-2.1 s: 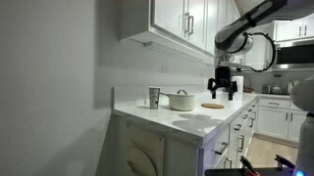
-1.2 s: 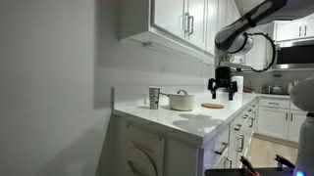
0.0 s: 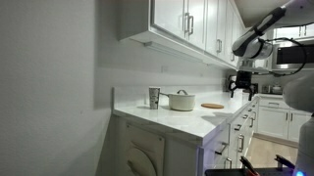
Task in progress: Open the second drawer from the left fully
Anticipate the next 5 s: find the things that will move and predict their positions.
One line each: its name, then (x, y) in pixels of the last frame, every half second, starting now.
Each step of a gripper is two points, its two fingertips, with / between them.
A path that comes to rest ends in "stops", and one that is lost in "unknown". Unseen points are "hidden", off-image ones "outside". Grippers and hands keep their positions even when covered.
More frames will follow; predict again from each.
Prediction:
gripper: (248, 101)/(232, 98) (259, 103)/(242, 99) (266, 105)/(249, 101) (271, 109)/(254, 104) (281, 114)/(263, 110) (290, 121)/(271, 115) (286, 125)/(268, 118) (281, 126)/(265, 118) (275, 129)/(260, 121) (263, 131)/(250, 123) (255, 131)/(243, 123)

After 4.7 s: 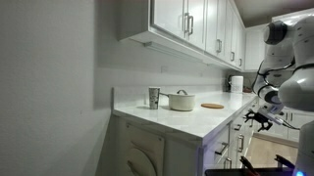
gripper: (258, 131)/(246, 123) (254, 132)/(242, 124) (252, 135)/(241, 127) (249, 133)/(238, 125) (247, 133)/(237, 125) (248, 137)/(237, 130) (248, 137)/(237, 131) stops

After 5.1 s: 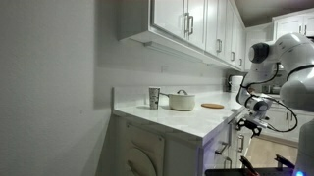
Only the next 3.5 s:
white-fronted wooden drawer: (236, 129) (239, 130) (245, 133) (250, 135) (252, 135) (255, 136) (260, 137) (262, 137)
gripper: (252, 138)/(240, 131) (255, 138)/(244, 132) (270, 140)/(264, 137) (283, 144)/(275, 139) (284, 144)/(275, 140) (291, 145)/(282, 141) (300, 148)/(291, 143) (304, 148)/(294, 144)

